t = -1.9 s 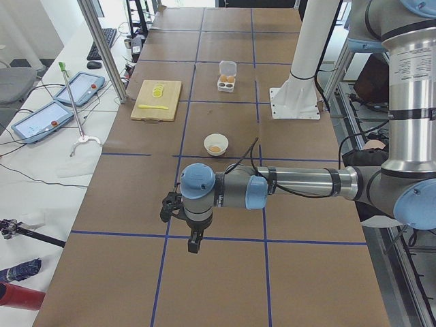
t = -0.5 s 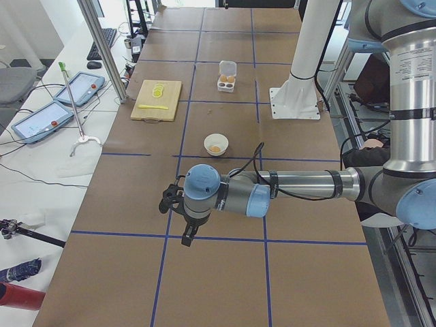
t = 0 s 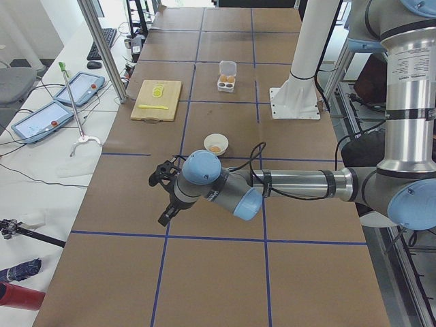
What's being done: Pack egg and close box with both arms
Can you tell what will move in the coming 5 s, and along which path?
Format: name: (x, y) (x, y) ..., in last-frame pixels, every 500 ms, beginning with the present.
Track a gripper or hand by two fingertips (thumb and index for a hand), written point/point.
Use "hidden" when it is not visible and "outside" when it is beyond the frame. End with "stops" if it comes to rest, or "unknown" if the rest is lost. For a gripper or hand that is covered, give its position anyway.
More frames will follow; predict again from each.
robot's left gripper: (165, 220)/(182, 200) (152, 201)/(170, 184) (173, 169)/(188, 153) (189, 151)/(198, 135) (202, 149)/(206, 134) (207, 147)/(210, 135) (209, 148)/(212, 137) (213, 149)/(216, 139) (215, 151)/(217, 140) (215, 152)/(217, 141) (215, 153)/(216, 143)
robot's right gripper: (215, 5)/(213, 2) (207, 3)/outside (207, 5)/outside (208, 7)/(206, 2) stops

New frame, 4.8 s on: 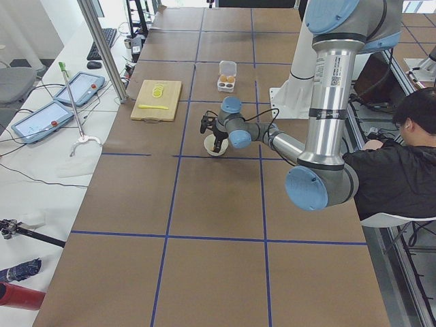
brown egg: (215, 149) (215, 149) (215, 149) (214, 148) (212, 147) (210, 139) (208, 125) (207, 110) (208, 91) (212, 81) (218, 78)
robot's left gripper: (215, 152)/(217, 143) (215, 153)/(216, 144) (213, 153)/(214, 145) (212, 153)/(213, 146) (211, 151)/(213, 144) (211, 146)/(212, 139) (210, 134)/(212, 127) (202, 110)/(205, 103) (205, 90)/(209, 83) (215, 83)/(221, 77) (223, 78)/(229, 74)

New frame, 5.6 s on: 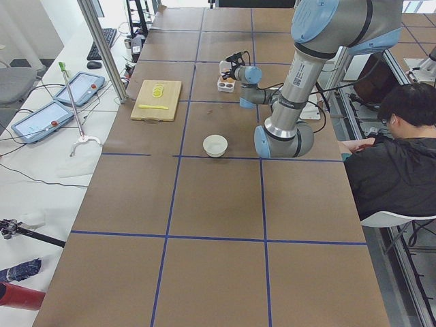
brown egg: (224, 75) (226, 79) (227, 82) stops
person's hand: (369, 145)/(375, 140) (361, 144)/(365, 140) (353, 143)/(356, 140) (349, 143)/(352, 140) (345, 144)/(349, 140) outside outside outside outside outside outside
robot's left gripper: (224, 73)/(230, 71) (224, 78)/(230, 76) (225, 80)/(232, 77) (226, 80)/(233, 77) (224, 80)/(236, 75) (226, 74)/(238, 69) (223, 78)/(236, 71) (202, 92)/(214, 85) (180, 114)/(190, 104) (174, 158)/(181, 143) (174, 202)/(180, 183)
robot's right gripper: (212, 8)/(210, 3) (212, 7)/(210, 2) (212, 7)/(210, 2) (213, 7)/(211, 1) (213, 7)/(211, 1) (213, 7)/(211, 1) (214, 7)/(212, 2) (215, 5)/outside (218, 4)/outside stops

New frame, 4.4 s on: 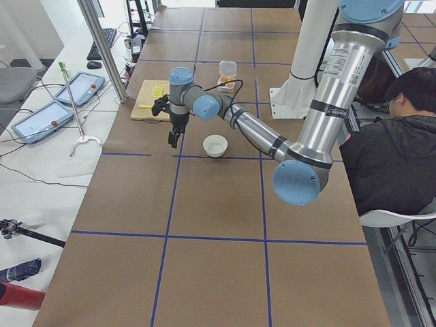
robot's left gripper: (175, 145)/(183, 132) (173, 192)/(178, 175) (182, 224)/(187, 201) (187, 233)/(193, 210) (188, 235)/(197, 212) (189, 235)/(199, 212) (186, 232)/(197, 208) (186, 231)/(196, 208) (186, 232)/(196, 208) (189, 236)/(199, 213) (190, 239)/(199, 215)
robot's right gripper: (218, 4)/outside (219, 4)/outside (219, 4)/outside (215, 5)/outside (215, 14)/(214, 8) (221, 30)/(220, 24) (227, 50)/(226, 44) (229, 69)/(229, 63) (224, 70)/(226, 65) (221, 62)/(223, 55) (215, 46)/(215, 38)

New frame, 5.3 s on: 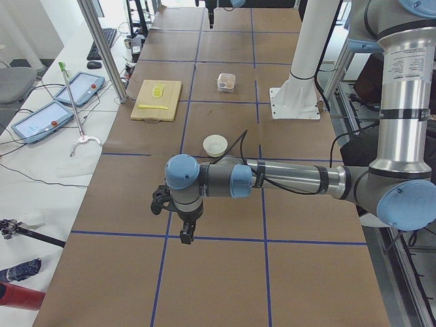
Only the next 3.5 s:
robot's left gripper: (191, 239)/(198, 215) (189, 238)/(196, 213) (187, 237)/(194, 213) (185, 236)/(193, 212) (180, 233)/(190, 210) (183, 235)/(192, 211) stops
robot's right gripper: (212, 29)/(211, 21) (217, 12)/(216, 5) (224, 7)/outside stops

